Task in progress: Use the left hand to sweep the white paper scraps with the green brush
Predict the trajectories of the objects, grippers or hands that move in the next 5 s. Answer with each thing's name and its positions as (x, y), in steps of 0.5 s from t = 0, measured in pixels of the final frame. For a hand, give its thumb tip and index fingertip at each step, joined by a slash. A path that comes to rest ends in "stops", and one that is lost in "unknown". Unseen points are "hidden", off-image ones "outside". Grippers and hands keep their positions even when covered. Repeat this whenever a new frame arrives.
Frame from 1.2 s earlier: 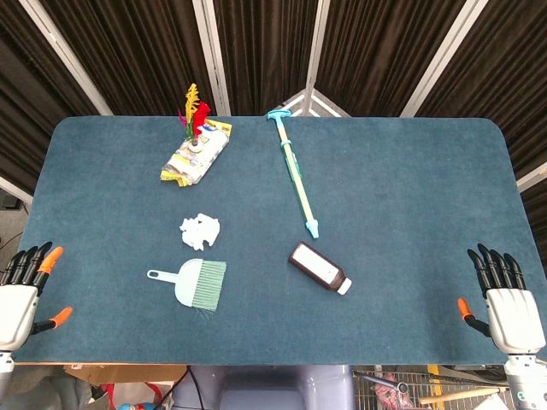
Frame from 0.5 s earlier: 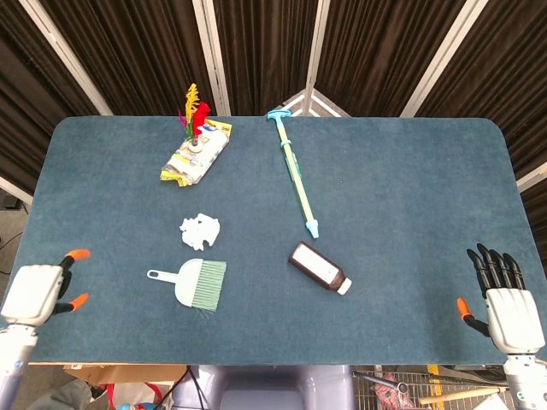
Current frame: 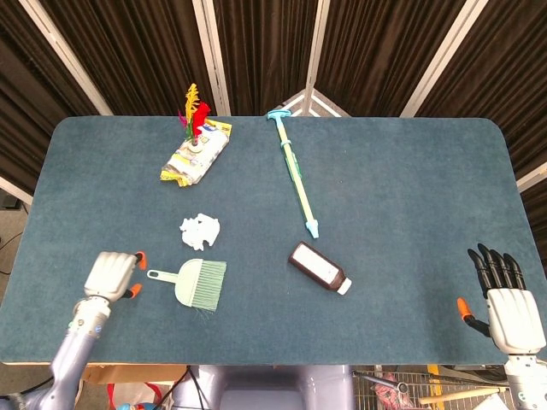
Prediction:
green hand brush: (194, 283) (194, 283) (194, 283) (209, 254) (217, 233) (171, 225) (168, 215) (176, 217) (153, 226) (97, 219) (144, 245)
white paper scraps: (200, 231) (200, 231) (200, 231) (200, 231) (199, 231) (182, 229) (163, 224) (153, 221) (148, 220) (141, 220) (141, 220)
left robot hand: (140, 286)/(144, 266) (158, 294)/(168, 268) (161, 288)/(168, 269) (179, 256)/(185, 236) (189, 233)/(196, 215) (142, 226)/(147, 210) (134, 216)/(140, 199) (144, 219)/(148, 201) (125, 228)/(127, 212) (64, 226)/(65, 210) (108, 250)/(110, 235)

